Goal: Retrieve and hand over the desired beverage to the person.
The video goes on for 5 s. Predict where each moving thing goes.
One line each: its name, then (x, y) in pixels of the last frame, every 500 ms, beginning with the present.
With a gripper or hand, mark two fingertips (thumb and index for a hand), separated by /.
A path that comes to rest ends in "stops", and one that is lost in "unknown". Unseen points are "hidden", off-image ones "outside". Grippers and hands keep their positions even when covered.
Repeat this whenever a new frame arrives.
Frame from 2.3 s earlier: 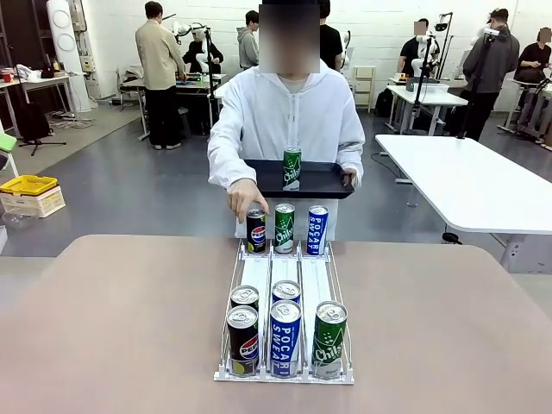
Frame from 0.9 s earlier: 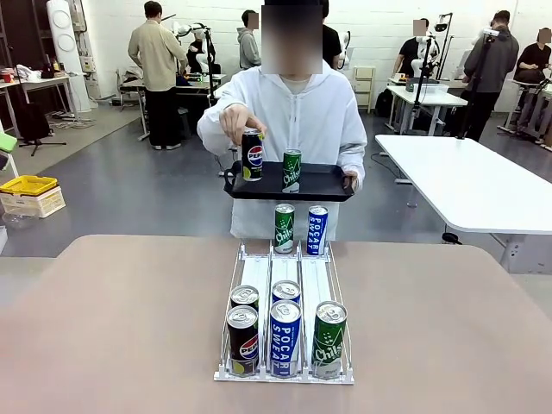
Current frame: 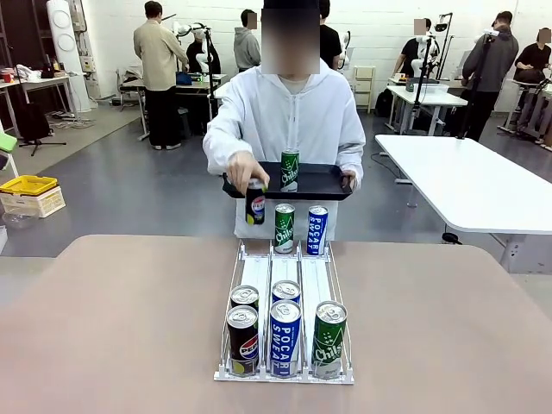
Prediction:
black Pepsi can: (255, 202) (255, 230) stops
green Chilsung can: (290, 172) (291, 173) (289, 173) (285, 176) (285, 173) (285, 169) (285, 165) stops
human hand on the left: (267, 184)/(243, 193) (267, 212)/(244, 223) (222, 175)/(216, 200) (224, 174)/(222, 191) (225, 170)/(224, 185) (225, 166)/(224, 182) (225, 163)/(224, 179) (224, 160)/(223, 177) (226, 160)/(225, 177) outside outside
human hand on the right: (343, 173)/(343, 185) (344, 173)/(344, 186) (342, 174)/(342, 187) (339, 176)/(339, 190) (339, 173)/(339, 187) (339, 170)/(340, 184) (339, 167)/(341, 181) (340, 164)/(342, 179) stops
robot's left gripper: (15, 150)/(10, 166) (15, 150)/(10, 166) (15, 150)/(10, 166) (24, 152)/(17, 166) (114, 193)/(96, 199) (200, 250)/(155, 252) (196, 268)/(153, 270) (202, 273)/(158, 273) (203, 273)/(158, 274) (239, 305)/(186, 293) (258, 317)/(204, 303)

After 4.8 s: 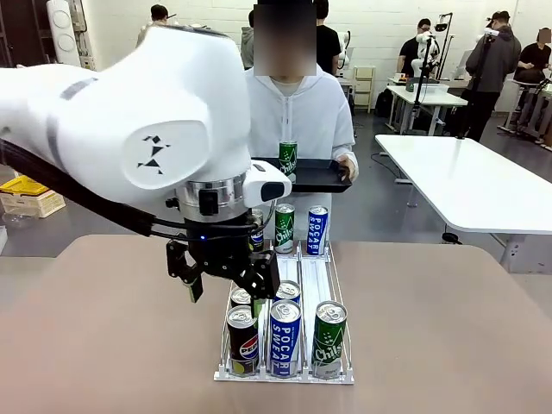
robot's left gripper: (255, 313)/(200, 298) (266, 321)/(213, 308) (264, 331)/(212, 319) (263, 334)/(212, 324) (264, 332)/(213, 323) (264, 332)/(213, 323) (263, 331)/(213, 323) (262, 329)/(211, 321) (256, 327)/(206, 321) stops

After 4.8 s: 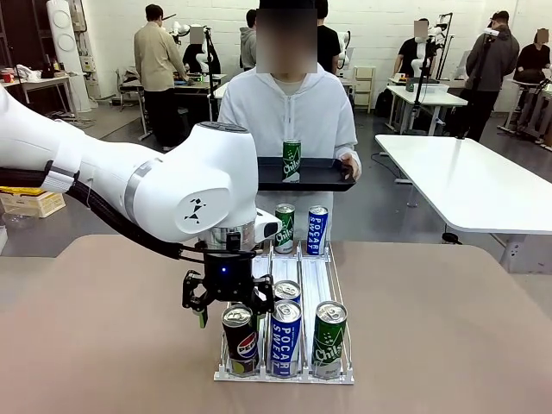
black Pepsi can: (241, 340) (242, 340) (240, 340) (240, 340) (218, 294) (222, 215) (231, 202) (235, 203) stops
black Pepsi can: (245, 318) (245, 318) (245, 318) (245, 318) (244, 341) stops
green Chilsung can: (292, 161) (292, 161) (291, 161) (290, 161) (288, 161) (288, 160) (288, 154) (290, 164) (294, 186) (295, 196) (294, 198)
black serving tray: (290, 174) (290, 174) (290, 174) (289, 174) (287, 173) (286, 172) (287, 167) (288, 177) (291, 198) (291, 207) (290, 209)
human hand on the left: outside outside outside outside outside (223, 160)/(224, 174) (226, 155)/(224, 169) (220, 165)/(221, 179) (212, 182)/(215, 200) (208, 190)/(211, 209) (206, 191)/(209, 212)
human hand on the right: (343, 158)/(347, 179) (343, 158)/(347, 179) (343, 158)/(347, 178) (342, 158)/(346, 178) (341, 157)/(344, 177) (342, 155)/(344, 175) (346, 150)/(347, 171) (354, 162)/(354, 182) (363, 185)/(364, 204) (367, 196)/(368, 214) (367, 197)/(368, 216)
robot's left gripper: (255, 329)/(206, 325) (251, 326)/(219, 324) (254, 325)/(224, 323) (253, 325)/(225, 323) (238, 282)/(204, 279) (240, 201)/(203, 199) (246, 188)/(215, 187) stops

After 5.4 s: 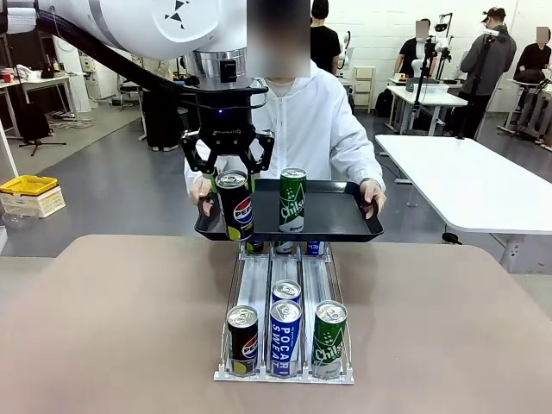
black Pepsi can: (235, 205) (234, 206) (227, 202) (225, 195) (236, 196) (243, 196) (243, 204) (243, 208) (244, 207) stops
robot's left gripper: (250, 189)/(219, 189) (250, 190)/(219, 190) (238, 188)/(209, 186) (236, 179)/(210, 179) (247, 183)/(221, 183) (256, 177)/(231, 177) (253, 191)/(229, 190) (258, 197)/(227, 194) (262, 194)/(223, 191) (262, 194)/(223, 190) (263, 188)/(224, 184)

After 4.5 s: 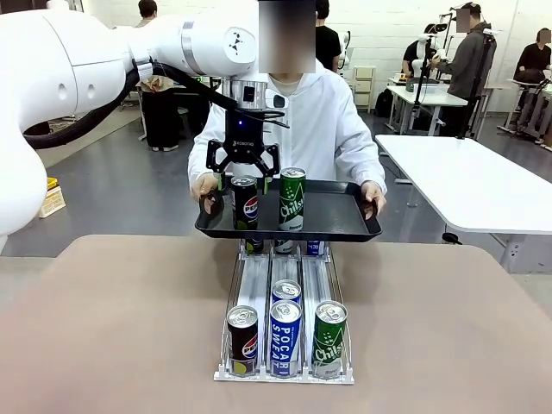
black Pepsi can: (246, 205) (246, 205) (248, 192) (255, 174) (278, 166) (302, 158) (331, 151) (385, 154) (434, 157) (469, 169) (497, 179)
green Chilsung can: (292, 199) (292, 200) (293, 188) (297, 169) (316, 160) (334, 152) (357, 145) (396, 144) (432, 147) (456, 159) (481, 169)
black serving tray: (289, 210) (289, 210) (289, 198) (293, 181) (307, 174) (321, 167) (339, 161) (374, 160) (408, 161) (438, 174) (466, 185)
human hand on the left: (206, 189)/(210, 211) (207, 189)/(210, 211) (210, 179)/(213, 200) (217, 166)/(221, 184) (238, 162)/(242, 179) (258, 158)/(264, 173) (287, 156)/(293, 170) (349, 162)/(351, 173) (409, 170)/(407, 179) (456, 186)/(451, 195) (489, 199)/(485, 207)
human hand on the right: (368, 198)/(367, 218) (368, 198)/(367, 218) (366, 186)/(365, 205) (364, 169)/(364, 187) (364, 160)/(370, 176) (365, 151)/(376, 165) (369, 144)/(383, 156) (388, 141)/(393, 150) (405, 142)/(402, 148) (417, 154)/(412, 160) (437, 161)/(432, 167)
robot's left gripper: (262, 194)/(223, 190) (263, 188)/(224, 184) (267, 154)/(224, 151) (248, 145)/(199, 139) (203, 214)/(155, 202) (204, 217)/(155, 207) (205, 216)/(156, 206) (125, 133)/(101, 150) (53, 142)/(55, 162) stops

